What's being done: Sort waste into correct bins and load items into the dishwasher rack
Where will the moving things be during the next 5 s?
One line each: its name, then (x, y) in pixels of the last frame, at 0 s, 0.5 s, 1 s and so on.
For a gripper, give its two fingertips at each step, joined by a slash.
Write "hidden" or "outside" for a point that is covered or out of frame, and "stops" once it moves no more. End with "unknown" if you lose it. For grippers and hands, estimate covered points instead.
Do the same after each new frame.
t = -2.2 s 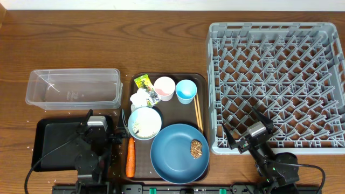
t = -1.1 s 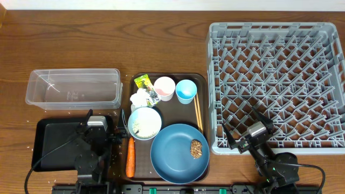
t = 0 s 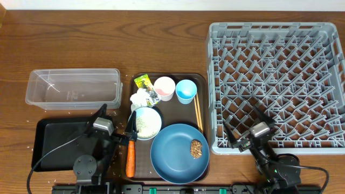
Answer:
pink cup: (164, 88) (164, 88) (164, 88) (164, 88) (164, 88) (164, 88) (167, 88) (166, 89) (164, 76) (171, 70) (180, 74)
robot's left gripper: (107, 105)/(134, 112) (102, 90)/(131, 96) (118, 68)/(143, 68) (137, 80)/(164, 83) (146, 85)/(159, 85) (154, 86)/(157, 86) (158, 85)/(161, 85) (160, 88)/(160, 88) (152, 71)/(152, 71) (167, 69)/(168, 69) (178, 76)/(178, 76)
robot's right gripper: (224, 122)/(251, 107) (232, 111)/(261, 97) (219, 86)/(246, 76) (249, 81)/(274, 92) (251, 86)/(275, 100) (251, 86)/(275, 100) (252, 86)/(276, 100) (252, 88)/(276, 102) (248, 87)/(272, 98) (210, 81)/(219, 70) (188, 92)/(197, 70)

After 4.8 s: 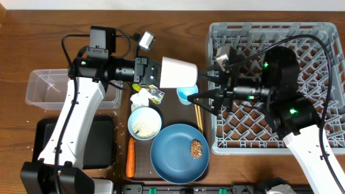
pink cup: (178, 73) (181, 75) (184, 78) (185, 82) (227, 79) (275, 96) (310, 115) (303, 116) stops
robot's left gripper: (175, 74)/(175, 74) (181, 79)/(182, 79) (183, 80)/(183, 80) (182, 80)/(183, 80) (160, 66)/(160, 64) (155, 64)/(155, 62) (155, 64)/(155, 62) (156, 66)/(159, 63) (158, 86)/(174, 87) (166, 85)/(181, 90) (176, 95)/(177, 95)
robot's right gripper: (189, 96)/(195, 76) (186, 90)/(196, 65) (184, 92)/(187, 74) (184, 94)/(187, 77) (224, 85)/(234, 78) (301, 92)/(316, 100) (309, 113)/(321, 124) (305, 114)/(321, 130) (301, 90)/(315, 104) (279, 88)/(295, 98) (279, 91)/(295, 101)

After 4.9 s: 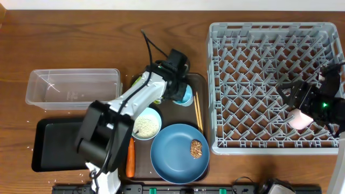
light blue cup: (183, 94) (182, 89) (182, 84) (181, 83) (180, 85) (177, 86) (191, 82) (260, 77) (323, 95) (339, 109) (339, 118)
robot's left gripper: (175, 93)/(177, 94) (173, 91)/(173, 91) (175, 73)/(175, 73) (184, 81)/(184, 82) (184, 83)/(184, 84) (184, 83)/(184, 84) (178, 72)/(184, 76) (161, 63)/(169, 65) (161, 66)/(169, 67) stops
robot's right gripper: (279, 89)/(295, 99) (275, 93)/(292, 103) (237, 82)/(246, 75) (199, 99)/(201, 75) (186, 105)/(186, 78) (184, 100)/(184, 79) (191, 95)/(197, 80) (265, 87)/(280, 85) (327, 96)/(342, 107) (344, 109)/outside (343, 112)/outside

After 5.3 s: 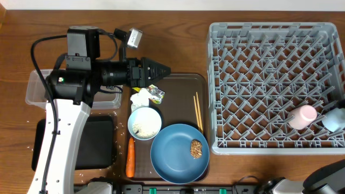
crumpled white napkin: (140, 100) (140, 100) (140, 100) (140, 100) (141, 100) (143, 100) (143, 100) (144, 95) (144, 92) hidden (102, 93)
yellow-green snack wrapper: (148, 91) (148, 91) (148, 91) (148, 91) (150, 91) (153, 91) (158, 92) (160, 94) stops
robot's left gripper: (160, 69)/(169, 70) (142, 90)/(158, 90) (130, 95)/(148, 96) (136, 98)/(148, 97) (140, 94)/(150, 93) (142, 93)/(152, 94) (146, 98)/(147, 98) (145, 90)/(146, 90) (123, 79)/(123, 79) (91, 79)/(99, 77) (134, 85)/(151, 86)
robot's right gripper: (340, 105)/outside (320, 72)/(338, 91) (283, 72)/(305, 82) (282, 75)/(303, 86) (282, 75)/(303, 87) (282, 76)/(302, 87) (281, 77)/(301, 88) (282, 77)/(302, 89) (283, 76)/(304, 87) stops

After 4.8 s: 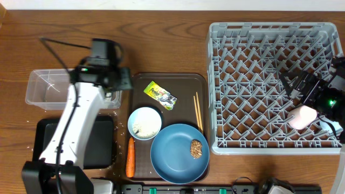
yellow-green snack wrapper: (161, 95) (161, 95) (174, 96) (168, 65) hidden (101, 92) hidden hidden hidden (100, 90) (100, 90)
robot's left gripper: (113, 81)/(130, 79) (154, 98)/(168, 102) (162, 105)/(163, 106) (150, 77)/(150, 77) (92, 85)/(93, 84) (97, 94)/(102, 79) (101, 91)/(115, 80) (117, 114)/(134, 112) (122, 123)/(136, 121) (123, 129)/(136, 127) (124, 131)/(134, 129)

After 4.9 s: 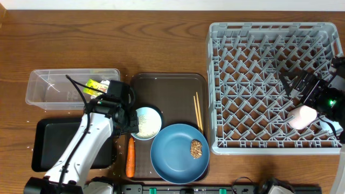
orange carrot: (130, 157) (130, 157) (130, 157) (131, 157) (133, 156) (133, 156) (128, 150) (101, 143) (82, 143) (77, 147) (72, 151)
robot's left gripper: (124, 128)/(135, 126) (120, 139)/(131, 137) (124, 153)/(136, 151) (128, 160)/(142, 156) (131, 163)/(142, 159) (133, 164)/(139, 162) (133, 158)/(139, 156) (105, 142)/(109, 138) (80, 149)/(88, 135) (88, 121)/(101, 112) (131, 109)/(145, 111)

